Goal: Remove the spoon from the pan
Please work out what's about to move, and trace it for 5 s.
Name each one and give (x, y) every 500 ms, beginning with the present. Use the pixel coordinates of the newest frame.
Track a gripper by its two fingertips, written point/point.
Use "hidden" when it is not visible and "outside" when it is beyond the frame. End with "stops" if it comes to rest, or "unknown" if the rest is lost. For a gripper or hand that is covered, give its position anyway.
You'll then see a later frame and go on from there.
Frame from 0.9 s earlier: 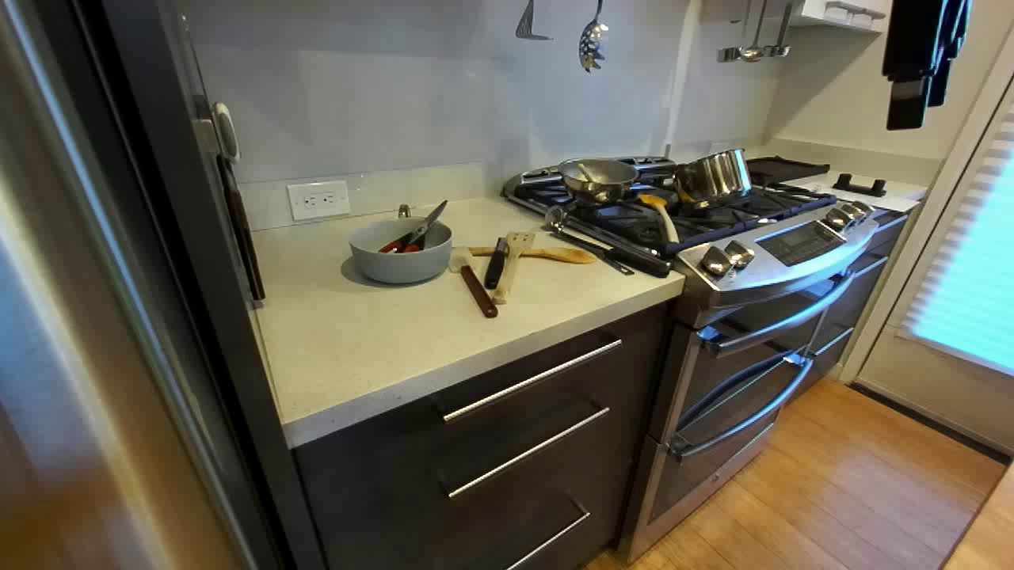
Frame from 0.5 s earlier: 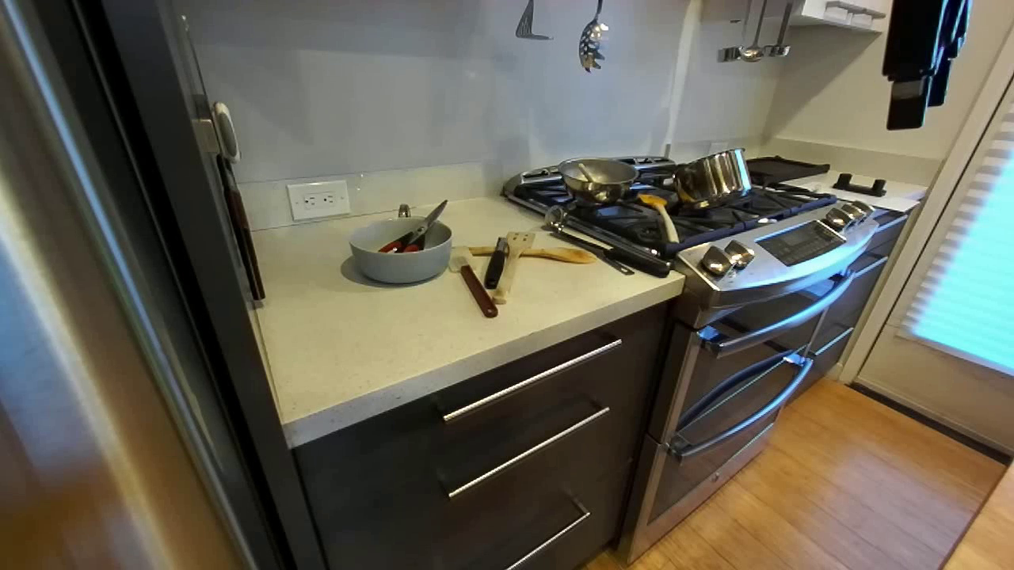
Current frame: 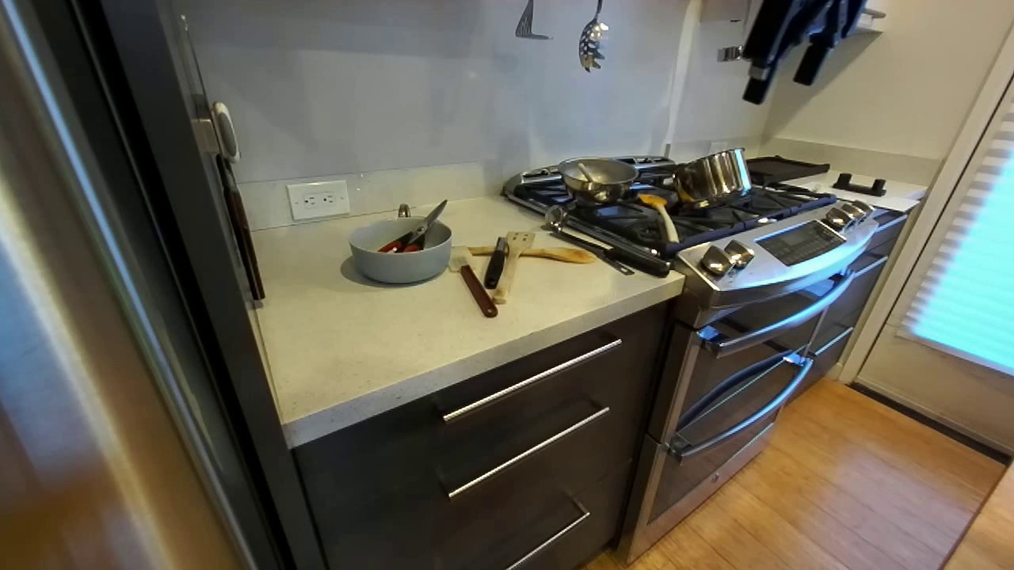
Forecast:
gripper: (798, 83)/(753, 102) (704, 108)/(654, 118) (699, 103)/(647, 110) (651, 139)/(604, 145) (628, 156)/(585, 162) (609, 157)/(566, 163) (587, 161)/(546, 169) (578, 167)/(558, 171) (583, 161)/(556, 167) (602, 158)/(565, 169) (609, 160)/(571, 172)

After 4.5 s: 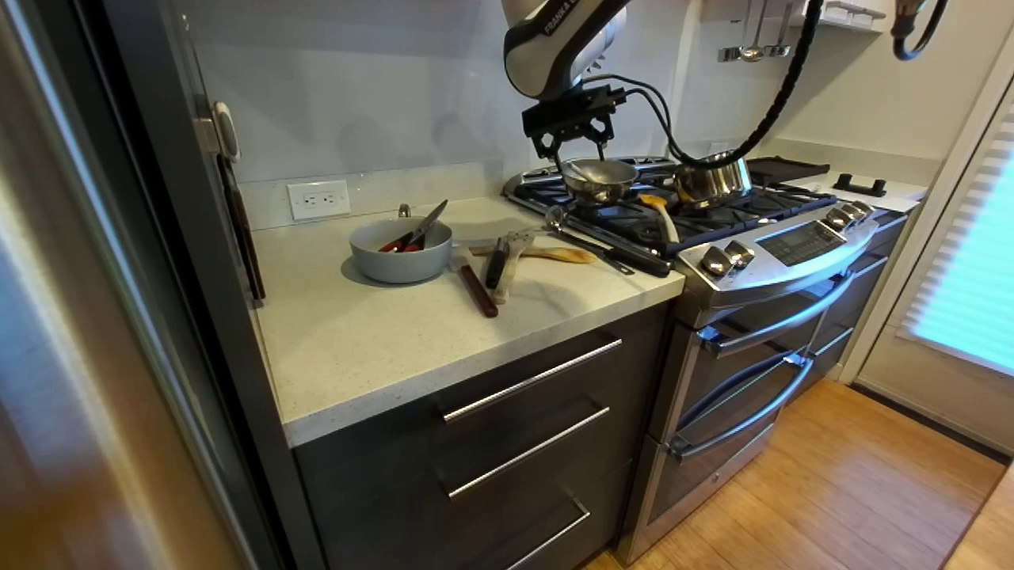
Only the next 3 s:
small metal spoon: (585, 174) (587, 173) (589, 172) (589, 164) (568, 166) (530, 180) (492, 194)
gripper: (601, 157)/(563, 169) (609, 160)/(571, 172) (598, 166)/(583, 171) (596, 166)/(590, 168) (572, 136)/(566, 138) (494, 132)/(487, 134) (490, 183)/(482, 184)

